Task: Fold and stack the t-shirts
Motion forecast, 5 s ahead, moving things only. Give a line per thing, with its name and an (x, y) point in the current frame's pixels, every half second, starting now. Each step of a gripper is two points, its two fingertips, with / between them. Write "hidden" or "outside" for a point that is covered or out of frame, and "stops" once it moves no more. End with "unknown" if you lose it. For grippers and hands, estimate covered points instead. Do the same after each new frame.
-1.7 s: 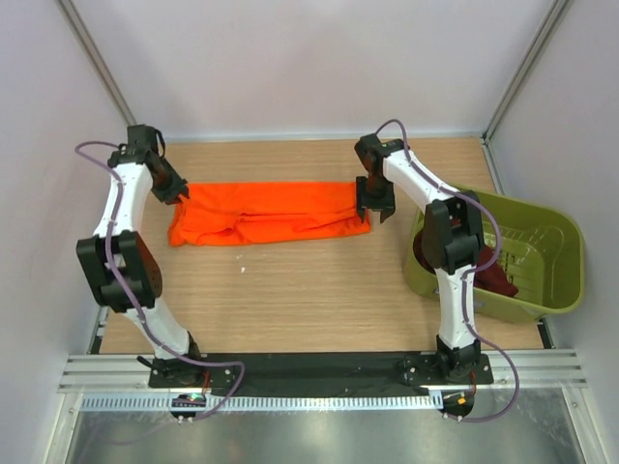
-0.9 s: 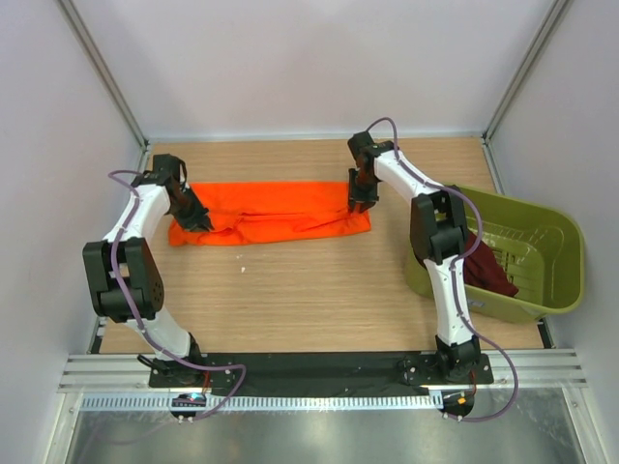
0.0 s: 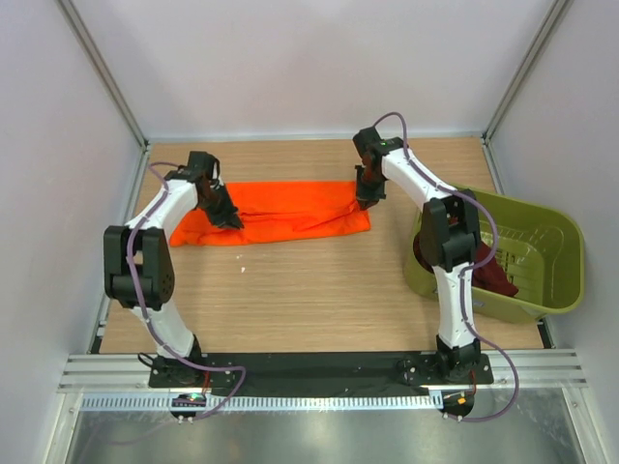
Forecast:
robot's left gripper: (241, 226)/(242, 226) (243, 224)/(244, 224) (235, 229)/(236, 228) (232, 220)/(235, 218) (230, 224)/(233, 222) (226, 226)/(233, 223) (197, 229)/(206, 222) (196, 233)/(202, 228) (199, 225)/(199, 224) (194, 221)/(199, 217) (193, 216)/(199, 212)
robot's right gripper: (362, 208)/(362, 208) (359, 216)/(359, 216) (371, 238)/(371, 238) (369, 240)/(372, 240) (355, 215)/(360, 216) (358, 216)/(370, 216) (354, 208)/(368, 209) (354, 214)/(368, 215) (354, 215)/(368, 216) stops

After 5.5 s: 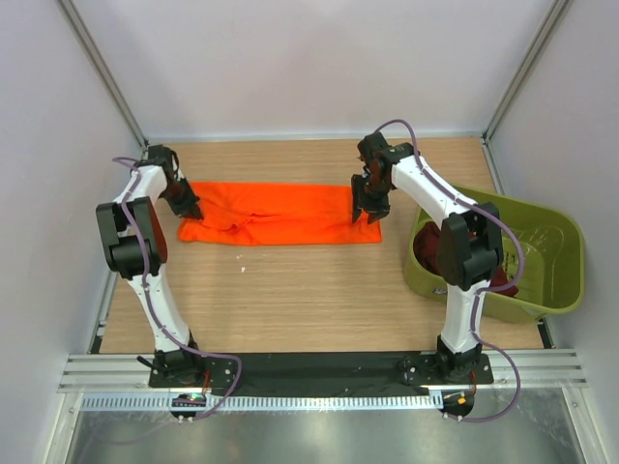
robot's left gripper: (203, 217)/(203, 217) (219, 190)/(219, 190) (221, 190)/(225, 182) (202, 202)/(204, 200) (195, 227)/(196, 226) (191, 239)/(192, 238) (182, 243)/(184, 242) (212, 207)/(216, 203) (253, 201)/(259, 197) (266, 209)/(270, 207) (261, 177)/(270, 172)
robot's right gripper: (353, 221)/(367, 222) (351, 222)/(365, 223) (339, 220)/(352, 221) (304, 214)/(317, 215) (342, 234)/(347, 234) (361, 238)/(366, 238) (368, 242)/(373, 242) (357, 215)/(370, 216) (357, 221)/(371, 221) (356, 221)/(370, 222) (355, 216)/(374, 216)

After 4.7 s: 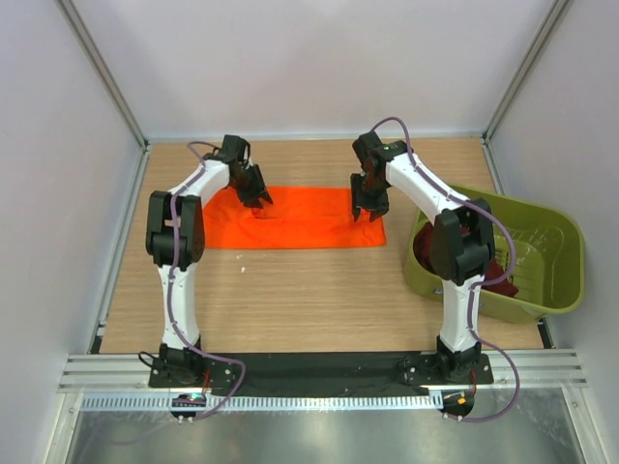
orange t-shirt: (281, 217) (281, 217) (281, 217) (281, 217) (283, 220) (289, 233) (287, 244) (284, 246) (283, 246) (283, 246) (287, 231)
robot's left gripper: (265, 205)/(272, 201) (234, 176)/(246, 169) (224, 229)/(241, 217) (222, 232)/(242, 216) (213, 239)/(234, 223) (217, 240)/(236, 230) (228, 213)/(247, 206) (225, 183)/(246, 175) (244, 235)/(265, 224) (248, 245)/(267, 236) (258, 217)/(278, 212)
robot's right gripper: (355, 219)/(370, 219) (352, 208)/(371, 207) (341, 213)/(368, 207) (323, 222)/(345, 209) (325, 232)/(348, 217) (320, 257)/(348, 249) (286, 283)/(317, 283) (275, 264)/(306, 257) (311, 277)/(338, 263) (316, 283)/(335, 275) (305, 268)/(325, 266)

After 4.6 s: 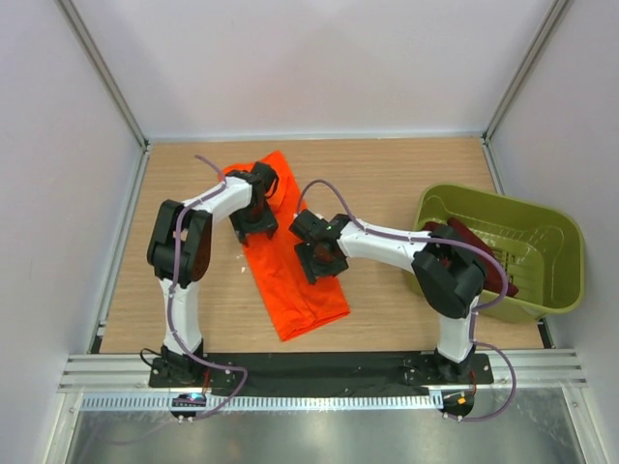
orange t-shirt: (283, 246) (289, 225) (291, 216) (291, 216) (291, 216) (291, 216) (291, 216) (291, 216) (291, 216) (291, 219) (293, 229)
robot's left gripper: (250, 244)/(269, 236) (260, 210)/(279, 205) (243, 196)/(267, 191) (252, 286)/(271, 274) (262, 299)/(277, 285) (265, 301)/(275, 292) (268, 300)/(275, 293) (269, 298)/(269, 298) (269, 297)/(269, 297) (267, 298)/(267, 298) (253, 310)/(253, 310)
robot's right gripper: (313, 282)/(332, 274) (302, 259)/(322, 260) (314, 260)/(341, 259) (331, 280)/(350, 284) (329, 283)/(344, 287) (329, 283)/(343, 287) (330, 284)/(342, 288) (329, 284)/(340, 288) (325, 284)/(335, 288) (329, 293)/(329, 293) (333, 307)/(333, 307)

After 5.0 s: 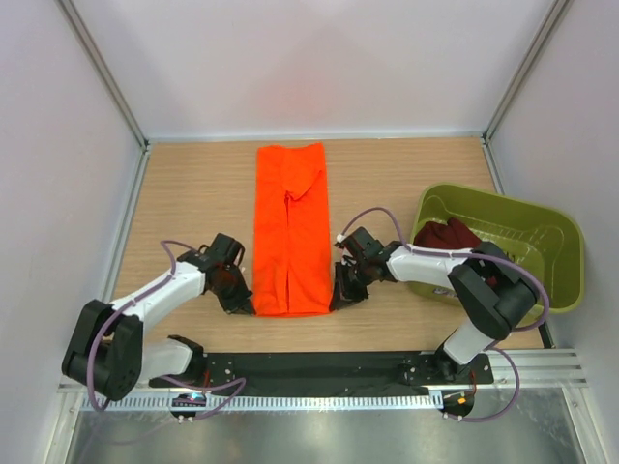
orange t-shirt: (293, 230) (293, 215) (292, 200) (293, 197) (295, 195) (294, 194) (294, 194) (294, 194) (294, 196) (300, 221) (304, 236)
robot's left gripper: (254, 311)/(254, 311) (255, 252)/(255, 252) (261, 209)/(261, 209) (263, 207)/(263, 207) (263, 202)/(264, 202) (247, 188)/(263, 183) (253, 242)/(267, 238) (257, 242)/(271, 238) (262, 243)/(264, 243) (264, 265)/(264, 265) (250, 275)/(263, 272)
robot's right gripper: (333, 308)/(333, 308) (320, 251)/(320, 251) (322, 215)/(322, 215) (322, 209)/(322, 209) (321, 209)/(321, 209) (322, 181)/(340, 188) (327, 223)/(344, 229) (328, 238)/(343, 244) (328, 242)/(332, 243) (332, 262)/(332, 262) (339, 279)/(355, 280)

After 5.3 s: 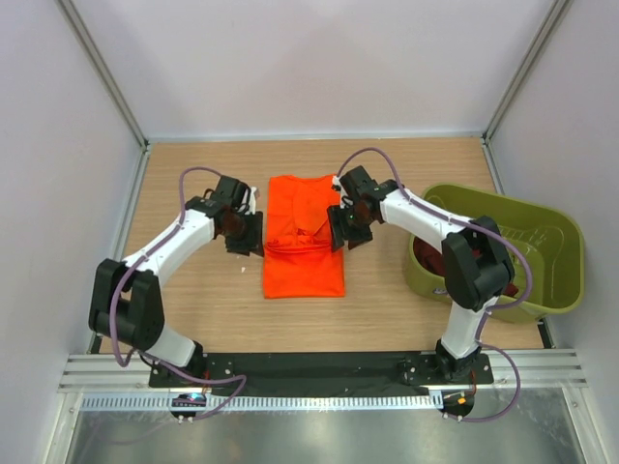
robot's left gripper: (252, 253)/(264, 253) (260, 250)/(272, 252) (266, 239)/(276, 240) (263, 231)/(275, 232) (279, 231)/(281, 231) (278, 243)/(278, 243) (270, 236)/(279, 234) (253, 271)/(267, 267) (266, 278)/(278, 272) (273, 276)/(282, 271) (280, 275)/(281, 275)
robot's right gripper: (333, 250)/(348, 247) (333, 249)/(346, 245) (330, 244)/(338, 241) (329, 229)/(341, 227) (313, 226)/(315, 226) (315, 244)/(315, 244) (327, 236)/(333, 236) (342, 259)/(361, 259) (340, 273)/(354, 275) (339, 273)/(351, 276) (340, 275)/(343, 275)

